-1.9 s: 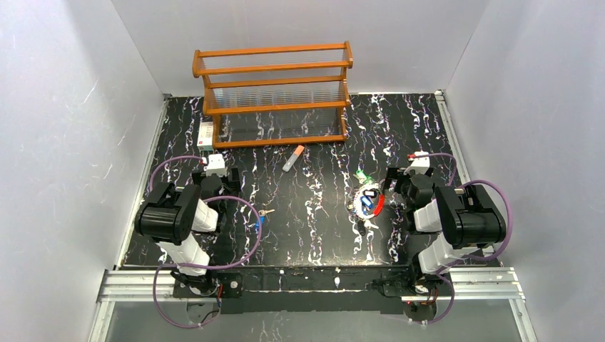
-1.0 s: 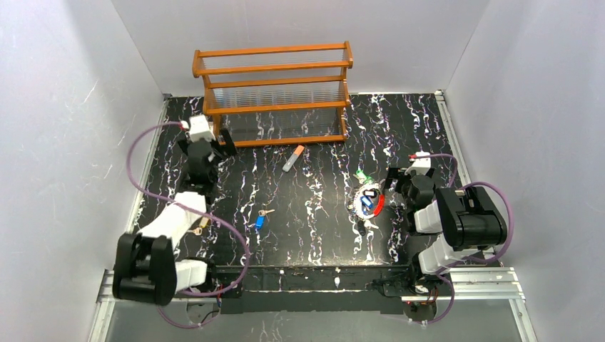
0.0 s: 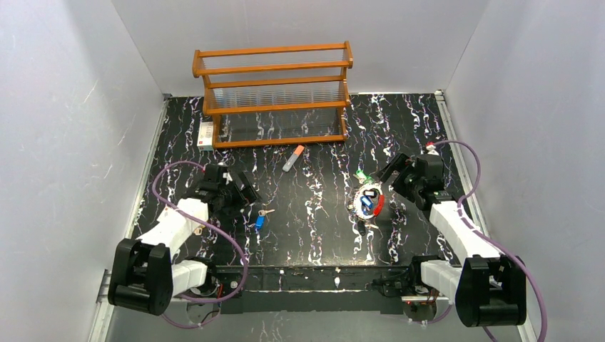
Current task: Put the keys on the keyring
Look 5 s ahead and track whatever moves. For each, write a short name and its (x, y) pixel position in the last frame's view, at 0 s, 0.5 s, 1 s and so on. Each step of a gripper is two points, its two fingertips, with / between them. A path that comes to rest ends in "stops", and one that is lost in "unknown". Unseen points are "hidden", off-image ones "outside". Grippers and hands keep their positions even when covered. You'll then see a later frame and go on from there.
large keyring with red grip and tagged keys: (368, 202) (365, 202) (347, 201) (338, 201) (338, 200) (335, 200) (333, 200) (330, 200) (326, 202) (327, 202) (323, 215)
robot's left gripper: (241, 213)/(264, 207) (275, 206)/(295, 200) (275, 187)/(298, 185) (274, 188)/(296, 187) (308, 201)/(325, 204) (319, 191)/(333, 195) (294, 191)/(312, 195) (294, 205)/(311, 207) (296, 202)/(312, 204) (300, 205)/(313, 206) (295, 205)/(307, 207)
robot's right gripper: (377, 174)/(396, 187) (347, 192)/(368, 197) (323, 198)/(343, 200) (320, 186)/(339, 188) (344, 197)/(359, 201) (327, 213)/(336, 216) (340, 184)/(353, 188) (346, 195)/(350, 196) (338, 204)/(343, 206) (342, 182)/(349, 184) (343, 211)/(345, 212)

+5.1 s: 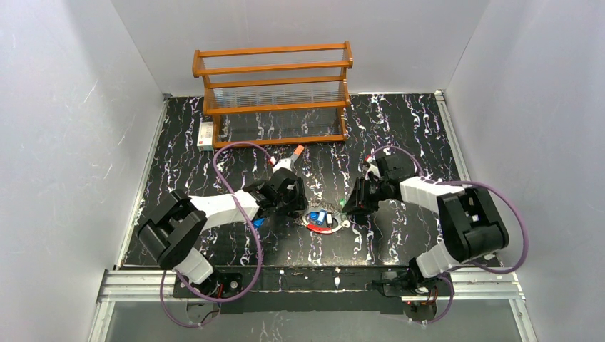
large keyring with red grip and tagged keys: (322, 219) (322, 219) (322, 219) (324, 218) (323, 219) (319, 219) (310, 215) stops
robot's left gripper: (294, 204)/(306, 207) (290, 208)/(304, 211) (295, 223)/(305, 224) (300, 208)/(310, 210) (296, 204)/(305, 206) (287, 224)/(296, 225) (291, 209)/(298, 210) (282, 210)/(291, 211) stops
robot's right gripper: (343, 210)/(348, 212) (340, 195)/(349, 198) (340, 205)/(346, 207) (342, 209)/(348, 211) (345, 214)/(352, 215) (335, 220)/(342, 221) (327, 223)/(331, 223) (324, 220)/(335, 218) (324, 226)/(331, 223) (329, 220)/(329, 220) (331, 211)/(331, 211)

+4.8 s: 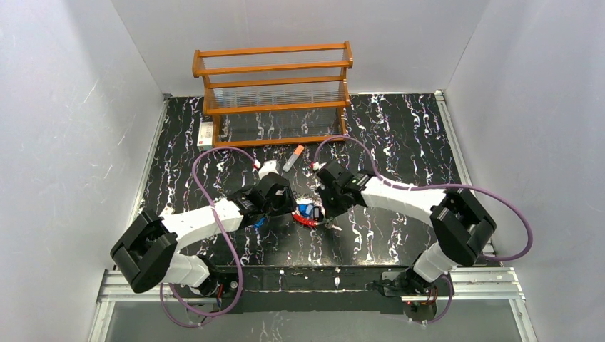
robot's left gripper: (284, 207)/(294, 208) (284, 209)/(294, 210) (285, 208)/(296, 209) (292, 210)/(303, 211) (294, 210)/(304, 211) (293, 211)/(303, 212) (293, 202)/(303, 205) (298, 185)/(309, 194) (310, 193)/(315, 207) (319, 207)/(319, 217) (324, 215)/(324, 219)
robot's right gripper: (327, 216)/(327, 216) (333, 210)/(337, 210) (334, 205)/(343, 204) (330, 217)/(336, 217) (331, 217)/(337, 217) (334, 216)/(334, 216) (333, 210)/(333, 210) (329, 203)/(329, 203) (324, 211)/(324, 211) (323, 216)/(323, 216) (322, 217)/(322, 217)

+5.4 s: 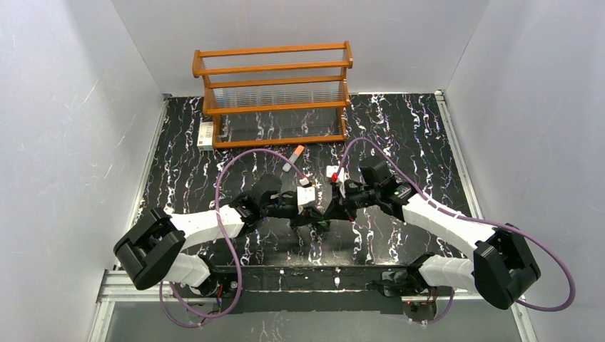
robot's left gripper: (326, 217)/(326, 218) (326, 214)/(326, 214) (323, 210)/(323, 210) (322, 210)/(322, 210) (319, 202)/(320, 211) (315, 203)/(315, 212) (320, 210)/(319, 217) (323, 214)/(322, 220) stops
robot's right gripper: (323, 217)/(323, 217) (323, 216)/(325, 204) (324, 216)/(327, 203) (321, 214)/(321, 209) (321, 212)/(321, 212) (321, 222)/(321, 222) stops

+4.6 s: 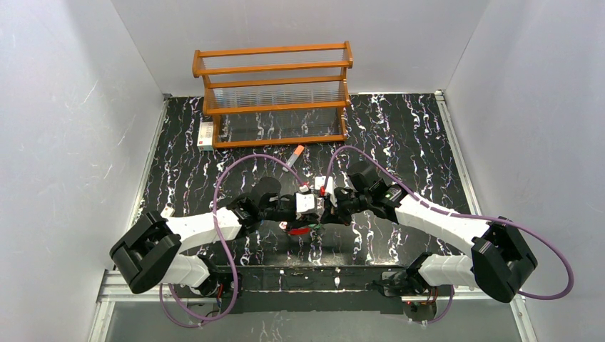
large keyring with red grip and tagged keys: (300, 226) (300, 225) (301, 224) (315, 219) (295, 198) (260, 192) (239, 197) (234, 204) stops
robot's left gripper: (322, 218)/(321, 220) (322, 218)/(322, 219) (321, 218)/(321, 218) (316, 200)/(316, 200) (289, 177)/(289, 177) (248, 173)/(248, 173) (219, 185)/(219, 185) (217, 189)/(217, 189) stops
robot's right gripper: (320, 222)/(320, 222) (320, 222)/(320, 222) (316, 222)/(319, 196) (311, 197)/(323, 170) (309, 179)/(326, 158) (296, 178)/(314, 163) (282, 200)/(291, 191) (266, 214)/(272, 207) (263, 215)/(269, 209) (263, 215)/(267, 212) (263, 214)/(263, 214)

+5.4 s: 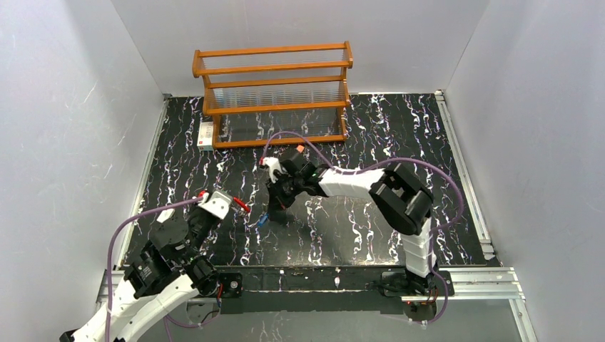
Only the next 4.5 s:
large keyring with red grip and tagged keys: (236, 206) (253, 211) (269, 217) (285, 222) (286, 226) stops
key with blue tag: (266, 216) (287, 209) (308, 201) (328, 193) (324, 211) (312, 218) (307, 217) stops
robot's left gripper: (220, 190)/(220, 190) (242, 191)/(242, 191) (279, 198)/(279, 198) (299, 204)/(299, 204) (302, 209)/(302, 209) stops
robot's right gripper: (269, 210)/(269, 210) (304, 181)/(304, 181) (331, 174)/(331, 174) (331, 187)/(331, 187) (324, 207)/(324, 207) (312, 213)/(312, 213) stops

